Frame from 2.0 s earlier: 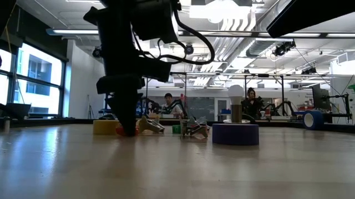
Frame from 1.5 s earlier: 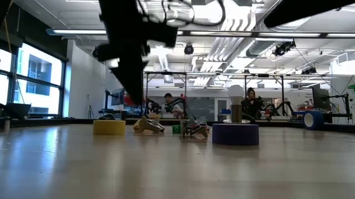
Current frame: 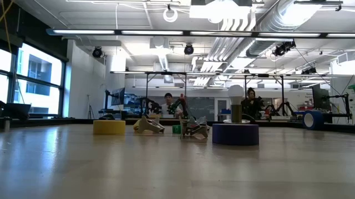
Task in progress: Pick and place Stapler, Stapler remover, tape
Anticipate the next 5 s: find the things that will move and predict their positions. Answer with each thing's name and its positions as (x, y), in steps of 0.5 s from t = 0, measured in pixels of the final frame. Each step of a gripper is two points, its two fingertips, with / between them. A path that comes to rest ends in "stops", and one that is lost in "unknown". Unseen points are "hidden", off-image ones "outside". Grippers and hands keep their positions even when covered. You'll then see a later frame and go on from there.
robot's right gripper: outside outside outside outside outside outside outside outside outside outside (300, 30)/(276, 44)

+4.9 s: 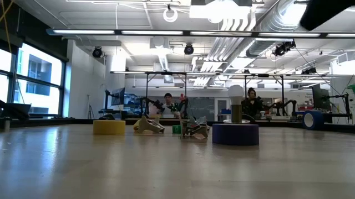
dark purple tape roll: (236, 134) (236, 134) (236, 134) (238, 134) (240, 134) (242, 135) (236, 122) (216, 75) (203, 35) hidden hidden
robot's right gripper: (318, 17)/(292, 35) (247, 85)/(238, 86) (242, 94)/(234, 95) (229, 126)/(223, 123) (230, 134)/(224, 131) (240, 147)/(233, 143) (235, 151)/(233, 150) (209, 90)/(208, 88) (174, 9)/(173, 9) outside outside

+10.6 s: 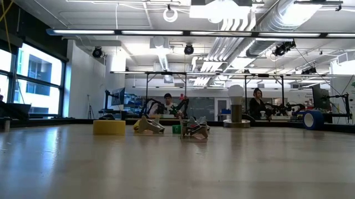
robot's left gripper: outside outside outside outside outside outside (20, 30)/outside (58, 22)/(45, 24) (90, 63)/(83, 66) (104, 75)/(92, 76) (113, 76)/(99, 76)

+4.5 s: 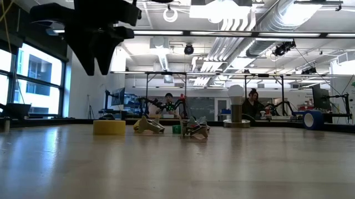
robot's left gripper: (104, 75)/(92, 76) (113, 76)/(99, 76) (163, 66)/(149, 67) (161, 105)/(145, 107) (130, 46)/(113, 45) outside outside outside outside outside outside
robot's right gripper: outside outside outside outside outside (193, 41)/(204, 46) (188, 67)/(197, 68) (191, 97)/(199, 96) (204, 116)/(210, 113) (198, 116)/(206, 115) (196, 115)/(202, 115)

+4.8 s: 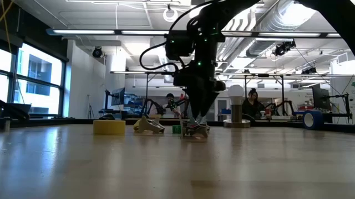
metal staple remover: (198, 125) (198, 125) (198, 125) (195, 125) (187, 125) (185, 125) (182, 125) stops
robot's right gripper: (195, 116)/(203, 115) (198, 116)/(205, 115) (198, 116)/(204, 115) (200, 120)/(205, 120) (195, 127)/(196, 127) (192, 122)/(192, 122) (191, 119)/(191, 119) (182, 115)/(183, 115) (177, 114)/(185, 113) (177, 114)/(183, 114) (178, 117)/(182, 117)

